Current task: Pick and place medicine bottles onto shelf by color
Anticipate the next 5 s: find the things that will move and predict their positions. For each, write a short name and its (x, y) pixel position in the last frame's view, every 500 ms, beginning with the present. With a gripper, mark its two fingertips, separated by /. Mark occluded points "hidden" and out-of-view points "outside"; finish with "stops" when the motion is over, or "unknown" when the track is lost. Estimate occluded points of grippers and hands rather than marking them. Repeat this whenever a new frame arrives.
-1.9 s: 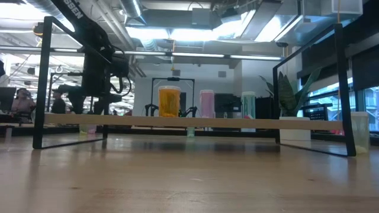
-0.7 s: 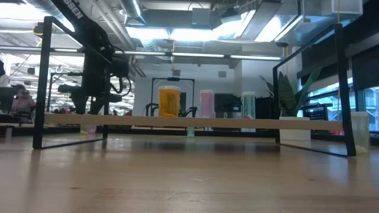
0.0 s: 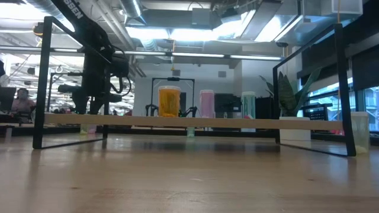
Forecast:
pale yellow medicine bottle: (83, 124) (86, 115) (88, 96) (103, 59) (119, 38) (128, 51) (136, 64) (134, 90) (127, 102) stops
robot's left gripper: (85, 119)/(92, 121) (85, 115)/(92, 117) (85, 93)/(91, 94) (100, 49)/(105, 48) (120, 25)/(122, 21) (135, 27)/(135, 21) (139, 55)/(138, 51) (135, 86)/(133, 84) (128, 99)/(126, 98) stops

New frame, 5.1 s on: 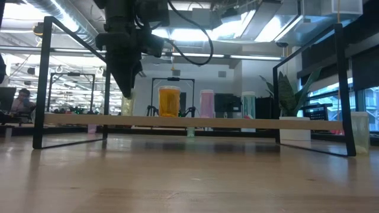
robot's left gripper: (130, 99)/(128, 98) (129, 99)/(127, 98) (130, 100)/(126, 98) (133, 86)/(129, 83) (153, 26)/(148, 16) outside outside outside outside outside outside

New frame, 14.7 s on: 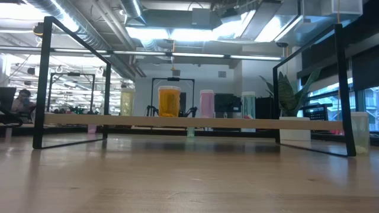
large orange medicine bottle: hidden hidden hidden hidden (272, 4) (213, 19) (184, 51) (177, 79) (177, 84) (179, 89) (181, 94)
robot's right gripper: outside outside outside outside outside outside/(198, 0) (183, 37)/(182, 44) (177, 65)/(175, 69) (177, 64)/(174, 68) (177, 70)/(173, 74) (176, 76)/(172, 79)

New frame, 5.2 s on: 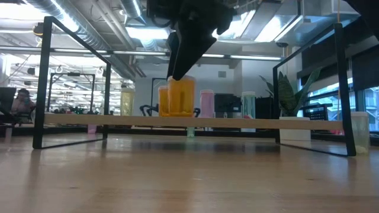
large orange medicine bottle: (181, 96) (181, 96) (181, 96) (181, 96) (168, 96) (164, 96) stops
robot's right gripper: (177, 76)/(171, 79) (194, 45)/(187, 54) (211, 72)/(209, 74) (206, 89)/(206, 89) (187, 85)/(187, 85) (190, 75)/(190, 75) (165, 65)/(165, 65) (160, 66)/(160, 66) (161, 78)/(161, 78) (167, 67)/(167, 67) outside

